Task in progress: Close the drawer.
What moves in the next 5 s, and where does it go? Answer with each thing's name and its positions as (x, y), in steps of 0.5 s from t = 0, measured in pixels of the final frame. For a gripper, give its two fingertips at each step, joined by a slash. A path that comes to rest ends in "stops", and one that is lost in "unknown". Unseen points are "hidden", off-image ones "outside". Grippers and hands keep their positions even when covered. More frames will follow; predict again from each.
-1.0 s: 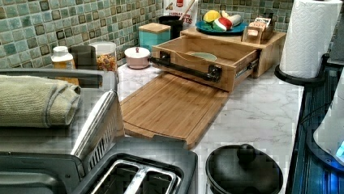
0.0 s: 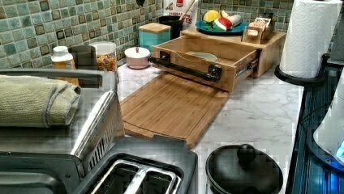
wooden drawer with black handle: (206, 62) (206, 62) (206, 62) (206, 62) (206, 62) (206, 62) (206, 62) (206, 61) (208, 60) (210, 59) (215, 56)
black robot gripper: (141, 7)/(139, 6) (145, 29)/(143, 28) (151, 56)/(148, 55) (151, 75)/(148, 74) (152, 74)/(149, 73) (157, 72)/(154, 70) (167, 69)/(164, 68) (172, 73)/(169, 72) (174, 73)/(171, 72) (177, 74)/(174, 73) (184, 70)/(181, 69)

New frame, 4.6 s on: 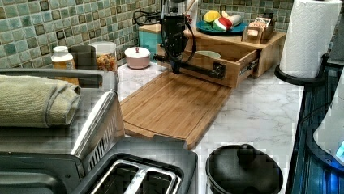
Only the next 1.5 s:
wooden drawer with black handle: (210, 59) (217, 56) (223, 53) (229, 49)
black robot gripper: (177, 74)/(174, 73) (186, 69)/(183, 68) (195, 65)/(192, 64) (204, 60)/(201, 59)

